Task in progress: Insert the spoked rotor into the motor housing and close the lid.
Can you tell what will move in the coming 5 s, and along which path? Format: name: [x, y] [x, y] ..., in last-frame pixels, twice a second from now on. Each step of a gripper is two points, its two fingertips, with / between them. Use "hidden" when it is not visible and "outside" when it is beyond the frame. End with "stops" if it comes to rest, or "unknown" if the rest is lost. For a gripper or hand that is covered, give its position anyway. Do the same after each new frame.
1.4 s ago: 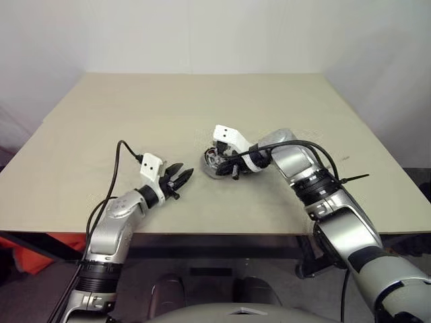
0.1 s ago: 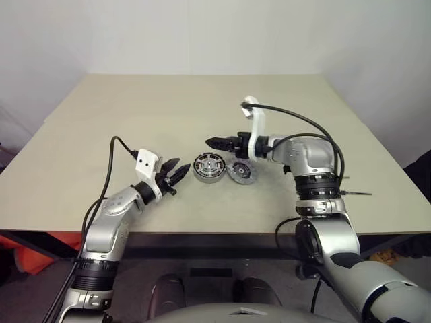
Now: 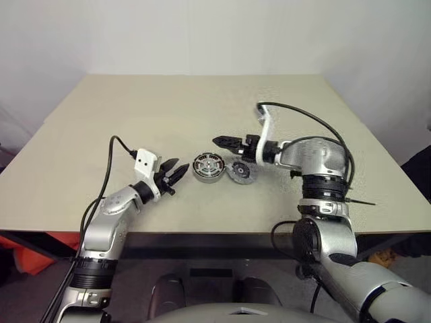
round grey lid: [242, 170] [242, 170] [243, 170] [243, 169] [242, 164] [229, 164] [213, 173] [213, 174] [212, 174] [210, 167] [208, 163]
right gripper: [212, 140]/[217, 143] [223, 155]/[230, 163] [233, 170]/[243, 182] [236, 168]/[245, 182] [230, 155]/[236, 166] [214, 145]/[220, 153] [201, 153]/[211, 150] [200, 170]/[214, 152] [201, 179]/[212, 160] [200, 169]/[212, 154] [197, 163]/[210, 151]

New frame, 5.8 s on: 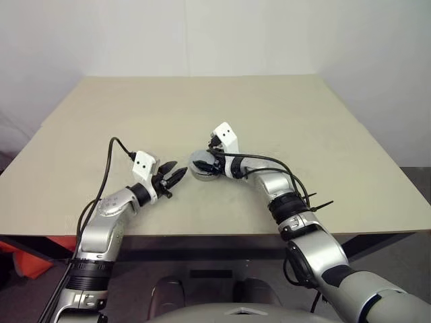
left gripper: [187, 167]/[177, 161] [182, 169]/[172, 164] [182, 169]/[172, 164] [183, 170]/[172, 164] [183, 170]/[172, 165] [190, 164]/[183, 163] [197, 158]/[193, 161] [198, 161]/[193, 162] stops
right gripper: [193, 161]/[206, 150] [193, 162]/[207, 151] [193, 163]/[206, 151] [194, 162]/[208, 151] [195, 163]/[208, 150] [196, 163]/[209, 150] [196, 163]/[209, 151] [197, 164]/[211, 151] [211, 138]/[229, 133] [221, 149]/[230, 156] [213, 154]/[224, 166]

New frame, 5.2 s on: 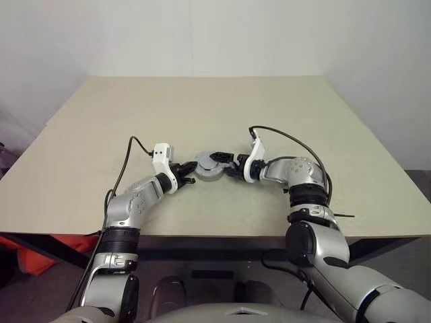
round grey motor housing: [209, 167] [209, 157] [208, 145] [204, 135] [199, 137] [194, 139] [192, 139] [194, 140] [195, 141] [184, 141] [151, 144]
round grey lid: [209, 164] [209, 154] [208, 141] [204, 132] [199, 134] [194, 136] [192, 137] [194, 138] [195, 140] [184, 139] [151, 142]
left gripper: [198, 162]/[193, 164] [190, 157]/[186, 159] [181, 150]/[179, 153] [174, 141]/[172, 145] [181, 131]/[179, 141] [187, 121]/[186, 137] [188, 121]/[187, 134] [187, 123]/[186, 136] [187, 126]/[186, 138] [174, 127]/[175, 138] [138, 132]/[141, 143]
right gripper: [209, 155]/[221, 170] [206, 146]/[216, 160] [204, 135]/[212, 149] [199, 127]/[205, 141] [193, 130]/[199, 143] [187, 133]/[194, 146] [185, 132]/[192, 146] [188, 127]/[195, 143] [191, 121]/[198, 140] stops

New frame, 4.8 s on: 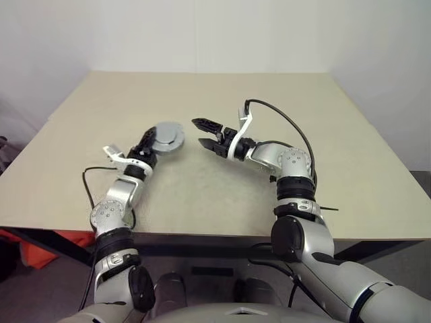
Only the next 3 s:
round grey motor housing: [167, 139] [127, 152] [121, 160] [112, 162] stops
round grey lid: [167, 137] [126, 149] [120, 157] [111, 159] stops
left gripper: [156, 127]/[158, 138] [112, 141]/[117, 151] [106, 150]/[112, 159] [96, 152]/[102, 161] [128, 150]/[124, 153] [159, 147]/[147, 145] [193, 151]/[174, 143]
right gripper: [191, 120]/[198, 139] [190, 121]/[197, 139] [190, 124]/[199, 140] [189, 126]/[199, 141] [201, 132]/[213, 137] [214, 139]/[228, 133] [229, 146]/[245, 134]

